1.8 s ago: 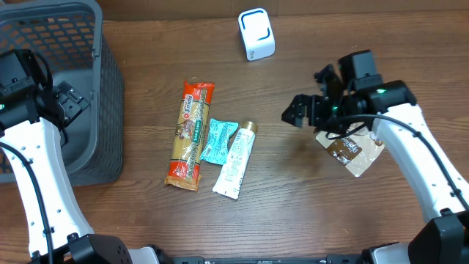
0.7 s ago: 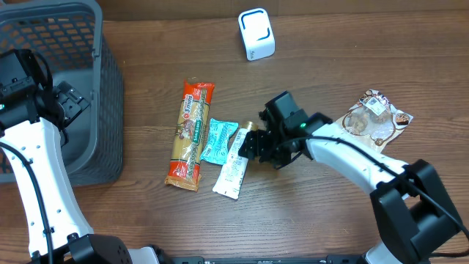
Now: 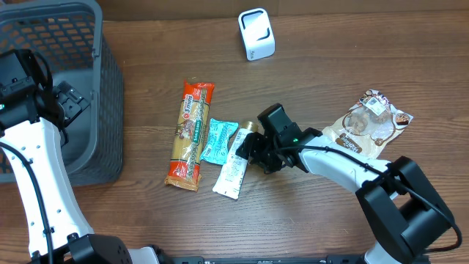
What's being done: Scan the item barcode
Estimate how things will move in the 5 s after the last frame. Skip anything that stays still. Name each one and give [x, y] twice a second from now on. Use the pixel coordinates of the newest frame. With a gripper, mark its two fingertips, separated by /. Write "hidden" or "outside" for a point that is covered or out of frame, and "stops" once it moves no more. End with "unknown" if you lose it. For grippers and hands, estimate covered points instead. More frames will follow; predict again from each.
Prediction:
white tube with gold cap: [237, 160] [235, 159] [246, 157] [272, 151] [283, 149] [283, 144] [282, 137] [284, 116] [286, 86] [278, 31] [273, 19]
robot's right gripper: [239, 154]/[254, 162] [236, 154]/[247, 159] [243, 157]/[245, 158] [280, 140]/[284, 140] [281, 152]/[302, 150] [278, 156]/[288, 155] [284, 154]/[286, 154] [282, 133]/[283, 132] [285, 113]/[286, 113] [273, 15]/[275, 15] [271, 19]/[272, 18]

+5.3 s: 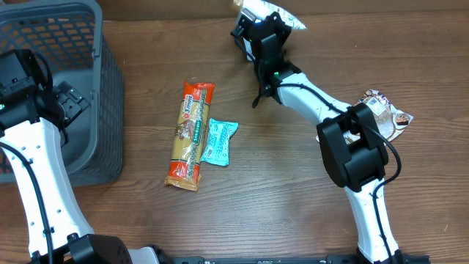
white tube with gold cap: [270, 12] [273, 23] [273, 26] [287, 18] [346, 91] [363, 112] [369, 121] [375, 129] stops
robot's right gripper: [278, 18]/[278, 17] [281, 29]/[282, 28] [282, 31]/[283, 31] [301, 44]/[302, 44] [351, 100]/[352, 101] [357, 121]/[382, 133] [356, 96]/[389, 110] [281, 86]/[310, 88] [231, 128]/[244, 119] [210, 143]/[215, 140] [216, 144]/[221, 142]

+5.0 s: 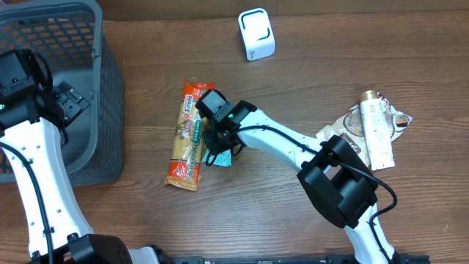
small teal packet: [220, 143] [227, 140] [234, 137] [233, 137] [231, 135] [230, 133] [229, 133] [221, 139] [223, 140] [216, 141] [223, 136]
robot's right gripper: [216, 144]/[221, 142] [209, 147]/[227, 139] [223, 113]/[238, 95] [224, 121]/[233, 107] [247, 125]/[268, 120] [239, 118]/[265, 117] [229, 128]/[246, 129] [231, 135]/[232, 135] [233, 131]/[247, 135] [224, 145]/[230, 147] [231, 141]/[231, 142]

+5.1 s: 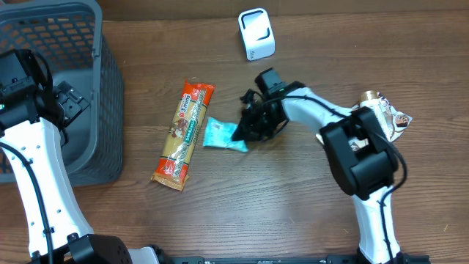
small teal packet: [225, 135] [238, 117] [251, 100] [269, 89] [269, 50] [273, 12] [277, 8] [271, 13] [265, 18] [275, 13] [285, 7]
robot's right gripper: [237, 138]/[238, 138] [262, 106]/[263, 106] [270, 102]/[271, 102] [292, 94]/[292, 94] [285, 58]/[286, 58] [287, 5]/[287, 5] [280, 10]/[280, 9] [276, 19]/[276, 19] [275, 20]/[275, 20] [277, 17]/[277, 17] [286, 14]/[287, 14]

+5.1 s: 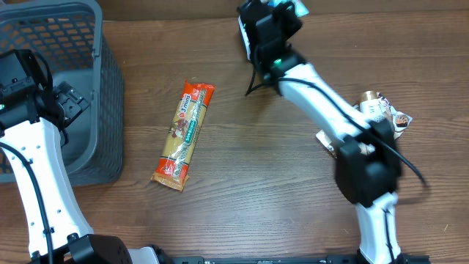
small teal packet: [287, 6] [315, 53] [341, 97] [356, 120] stops
spaghetti pack with orange ends: [184, 135] [184, 135] [184, 135] [184, 135] [184, 135] [184, 135] [184, 135] [184, 135] [185, 135] [208, 137] [220, 137]
robot's right gripper: [294, 9]/[295, 8] [317, 64]/[317, 64] [362, 106]/[363, 106] [355, 124]/[385, 143] [383, 105]/[418, 125] [307, 64]/[334, 77] [213, 90]/[238, 90] [185, 116]/[209, 112] [194, 124]/[214, 120] [228, 125]/[252, 121] [222, 120]/[249, 121]

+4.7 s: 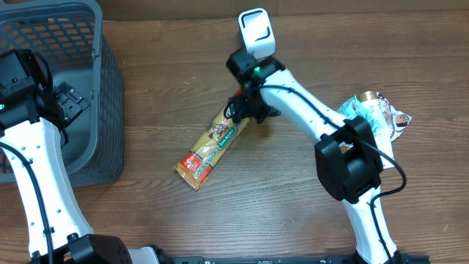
spaghetti pack with orange ends: [220, 137] [220, 137] [220, 137] [230, 142] [257, 134] [262, 133] [259, 135] [259, 135] [259, 135] [252, 135] [226, 147]
robot's right gripper: [238, 119]/[265, 114] [213, 127]/[238, 131] [213, 144]/[228, 149] [242, 153]/[247, 153] [275, 137]/[277, 136] [237, 163]/[255, 145] [211, 138]/[235, 125] [259, 119]/[286, 116] [251, 148]/[272, 142] [248, 153]/[265, 147] [215, 164]/[238, 155]

